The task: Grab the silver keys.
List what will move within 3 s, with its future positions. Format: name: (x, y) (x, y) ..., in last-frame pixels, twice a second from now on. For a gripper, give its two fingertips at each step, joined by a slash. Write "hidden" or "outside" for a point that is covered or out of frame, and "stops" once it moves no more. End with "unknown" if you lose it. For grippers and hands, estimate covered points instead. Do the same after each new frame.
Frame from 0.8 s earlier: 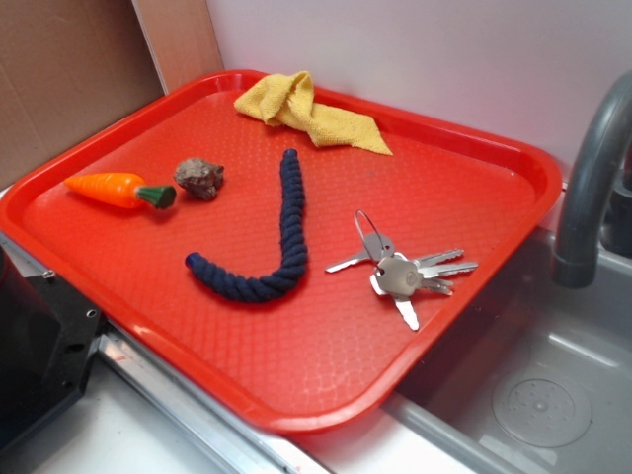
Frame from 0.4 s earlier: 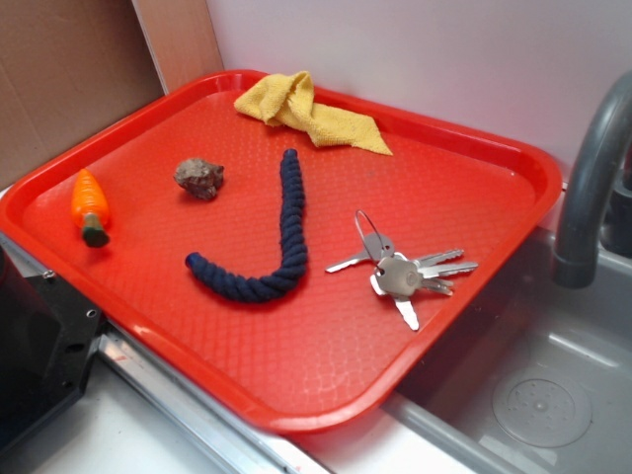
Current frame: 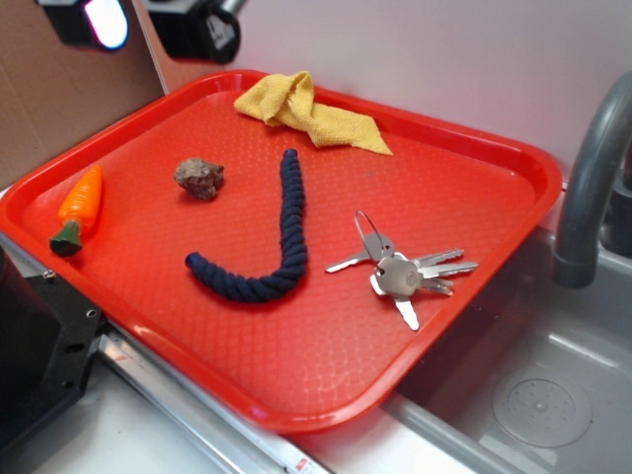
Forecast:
silver keys: (400, 272) (400, 272) (400, 272) (400, 273) (350, 241) (260, 169) (141, 46)
orange toy carrot: (79, 209) (101, 204) (104, 205) (92, 208) (94, 207) (98, 207) (91, 208)
black robot gripper: (107, 49)/(176, 58) (222, 159)/(304, 157) (280, 227)/(363, 218) (320, 268)/(391, 262) (302, 223)/(345, 223) (276, 172)/(294, 176) outside

